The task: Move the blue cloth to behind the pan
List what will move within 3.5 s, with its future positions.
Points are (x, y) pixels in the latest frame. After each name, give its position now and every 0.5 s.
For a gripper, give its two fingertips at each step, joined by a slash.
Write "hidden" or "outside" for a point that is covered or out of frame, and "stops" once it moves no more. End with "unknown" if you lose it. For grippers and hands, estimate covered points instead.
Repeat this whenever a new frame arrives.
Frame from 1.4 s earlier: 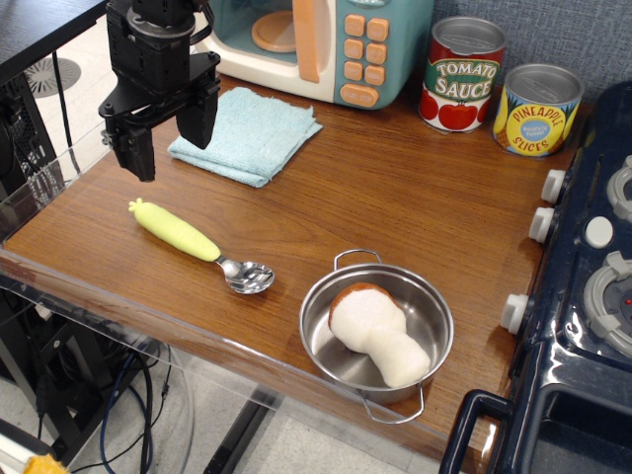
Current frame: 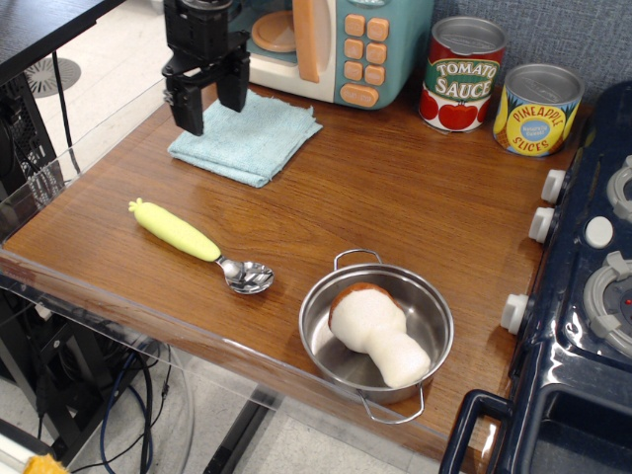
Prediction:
light blue cloth: (246, 135) (247, 140) (252, 143) (339, 174) (391, 196) (442, 219) (452, 223) (452, 223)
black gripper: (194, 133)/(235, 110) (206, 151)/(245, 126) (211, 155)/(250, 128) (295, 182)/(339, 157) (346, 201)/(394, 179) (396, 219)/(448, 201) (407, 189)/(463, 169) (406, 172)/(464, 150)

